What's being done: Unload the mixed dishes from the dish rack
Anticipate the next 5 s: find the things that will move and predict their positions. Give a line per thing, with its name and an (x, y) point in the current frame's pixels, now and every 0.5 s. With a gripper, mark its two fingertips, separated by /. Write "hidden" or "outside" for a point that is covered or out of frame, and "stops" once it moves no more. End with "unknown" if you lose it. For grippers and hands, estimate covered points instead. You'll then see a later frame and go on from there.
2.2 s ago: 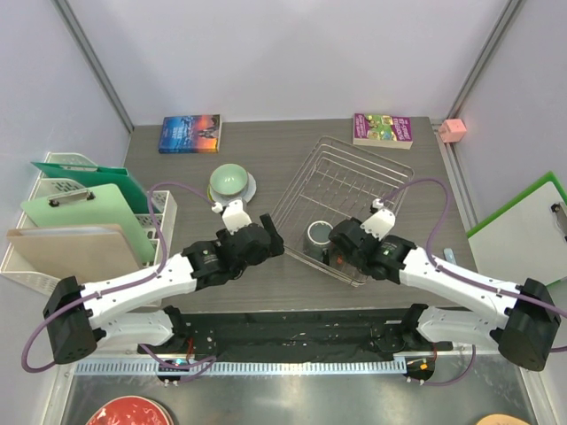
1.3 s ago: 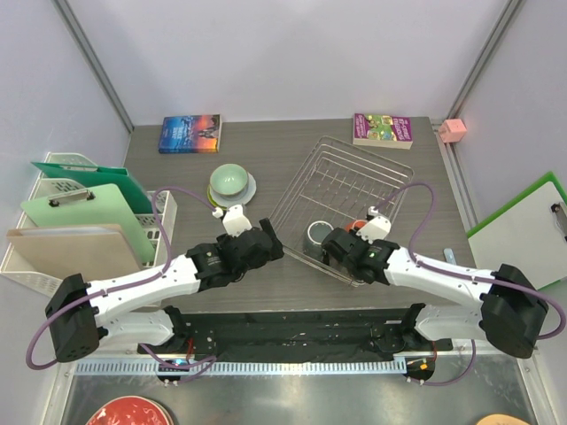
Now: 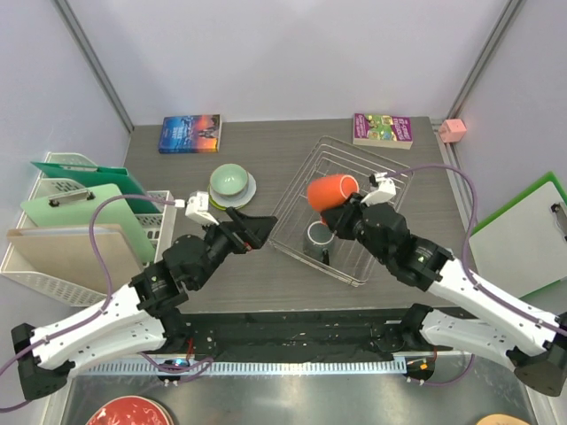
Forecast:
orange mug: (332, 193) (292, 192) (278, 202) (278, 212) (269, 212) (258, 210) (224, 200) (212, 223) (213, 221) (213, 218) (213, 216)
robot's left gripper: (253, 221)/(276, 217) (255, 221)/(274, 223) (258, 220)/(279, 222) (256, 214)/(272, 216) (279, 221)/(280, 222) (263, 210)/(264, 210) (212, 199)/(214, 198) (222, 218)/(224, 218) (219, 216)/(227, 213) (208, 188)/(226, 181) (197, 204)/(214, 196)
robot's right gripper: (324, 211)/(328, 212) (279, 210)/(281, 211) (272, 222)/(273, 223) (276, 234)/(276, 235) (273, 237)/(274, 238) (288, 219)/(308, 221) (329, 223)/(359, 227) (334, 222)/(364, 225) (335, 224)/(365, 227) (329, 229)/(359, 229) (323, 241)/(346, 237)

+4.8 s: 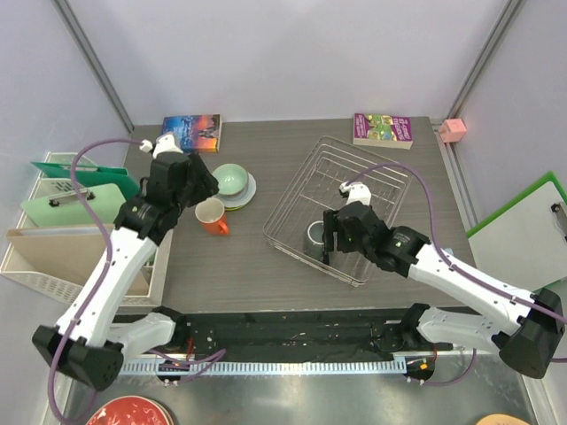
dark gray mug: (319, 240) (319, 240) (318, 239) (316, 236) (318, 227) (316, 205) (310, 188) (300, 190) (296, 197) (293, 204) (263, 200)
robot's left gripper: (198, 188)/(216, 180) (199, 212)/(215, 205) (201, 217)/(217, 209) (203, 220)/(219, 212) (204, 220)/(219, 213) (212, 211)/(226, 203) (239, 195)/(248, 190) (265, 196)/(270, 193) (281, 194)/(286, 193) (293, 202)/(293, 202) (271, 202)/(273, 201)
robot's right gripper: (324, 237)/(349, 234) (313, 254)/(332, 248) (313, 252)/(333, 247) (317, 255)/(327, 253) (326, 256)/(331, 255) (324, 218)/(328, 218) (303, 208)/(304, 209) (296, 209)/(296, 210) (291, 218)/(291, 219) (288, 227)/(288, 228) (313, 214)/(335, 218)

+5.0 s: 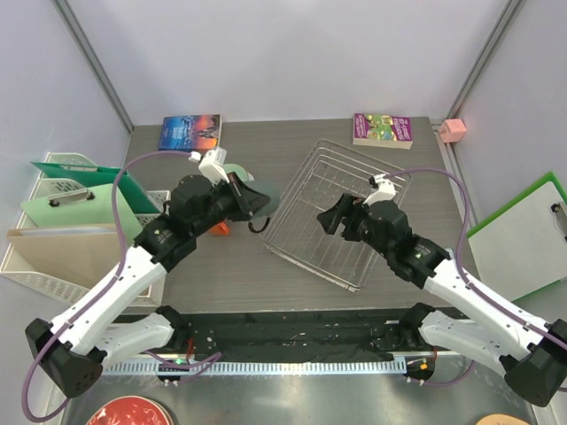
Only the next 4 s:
dark gray mug: (260, 200) (227, 211) (219, 232) (221, 235) (227, 237) (236, 239) (251, 237) (258, 227) (257, 226)
wire dish rack: (336, 213) (336, 213) (336, 213) (336, 213) (358, 199) (378, 186) (383, 184) stops
robot's left gripper: (266, 197)/(268, 197) (234, 212)/(236, 212) (231, 233)/(233, 233) (232, 236)/(234, 236) (236, 238)/(238, 238) (248, 237)/(250, 238) (260, 236)/(261, 236) (274, 226)/(275, 226) (268, 223)/(271, 224)
robot's right gripper: (319, 216)/(342, 220) (354, 225)/(384, 228) (368, 217)/(402, 222) (376, 237)/(406, 246) (369, 232)/(379, 238) (398, 225)/(405, 233) (383, 209)/(403, 230) (376, 208)/(395, 229) (375, 208)/(394, 227)

